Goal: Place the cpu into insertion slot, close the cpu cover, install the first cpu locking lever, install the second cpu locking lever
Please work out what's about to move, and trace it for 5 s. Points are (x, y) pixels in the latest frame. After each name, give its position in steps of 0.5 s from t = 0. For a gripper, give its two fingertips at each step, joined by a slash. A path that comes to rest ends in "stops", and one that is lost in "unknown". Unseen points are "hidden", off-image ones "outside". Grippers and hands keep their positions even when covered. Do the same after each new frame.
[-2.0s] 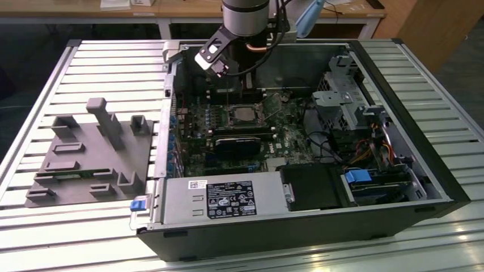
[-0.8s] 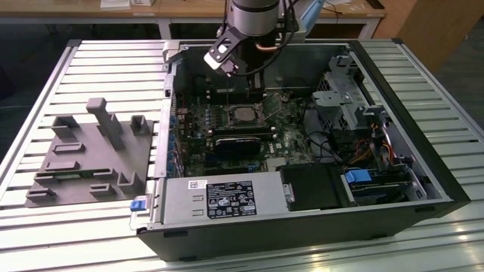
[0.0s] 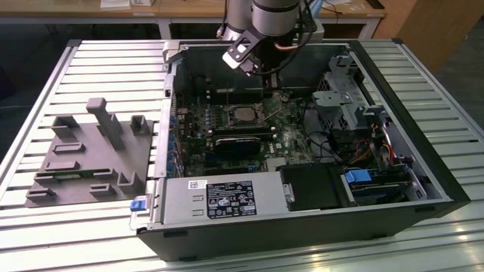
gripper: (269, 97)/(269, 97) (278, 97)/(278, 96) (284, 96)/(284, 96) (287, 96)/(287, 96) (287, 96)/(287, 96) (289, 96)/(289, 96) (289, 98)/(289, 97) (289, 100)/(289, 100) (288, 102)/(288, 102) (286, 103)/(286, 103) (281, 104)/(281, 103)

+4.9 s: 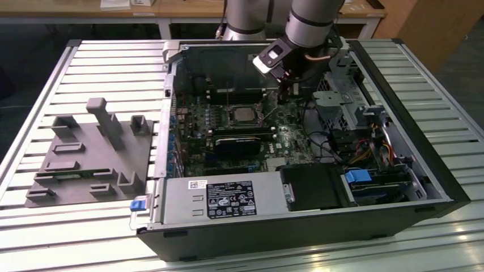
metal cpu locking lever: (270, 113) (269, 113) (268, 113) (266, 112) (263, 111) (260, 111) (258, 111) (257, 111) (254, 112) (251, 114) (249, 115)
gripper: (282, 104)/(282, 103) (280, 104)/(280, 103) (279, 104)/(279, 103) (275, 104)/(275, 104) (270, 104)/(270, 104) (267, 104)/(267, 104) (265, 105)/(265, 104) (264, 105)/(264, 104) (259, 105)/(259, 105) (255, 107)/(255, 107) (251, 109)/(251, 109)

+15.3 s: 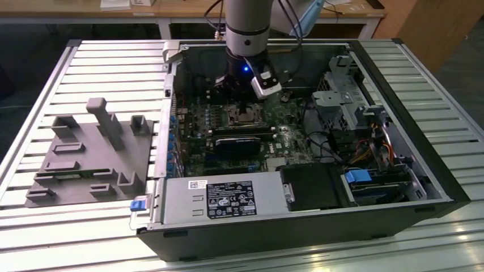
gripper: (244, 111)/(244, 111) (242, 111)/(241, 111) (239, 112)/(239, 112) (236, 113)/(236, 113) (236, 114)/(235, 114) (235, 116)/(235, 116) (235, 116)/(235, 116) (236, 116)/(236, 116) (237, 115)/(236, 115) (237, 113)/(237, 112) (239, 112)/(239, 112)

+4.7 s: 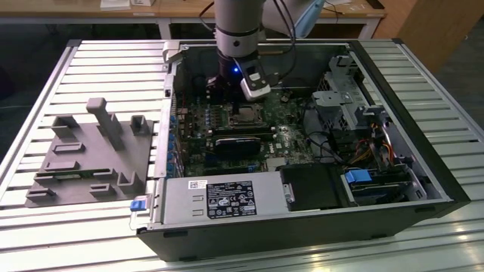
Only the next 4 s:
gripper: (237, 112)/(237, 112) (241, 112)/(241, 112) (247, 111)/(247, 111) (248, 110)/(247, 110) (248, 106)/(248, 106) stops

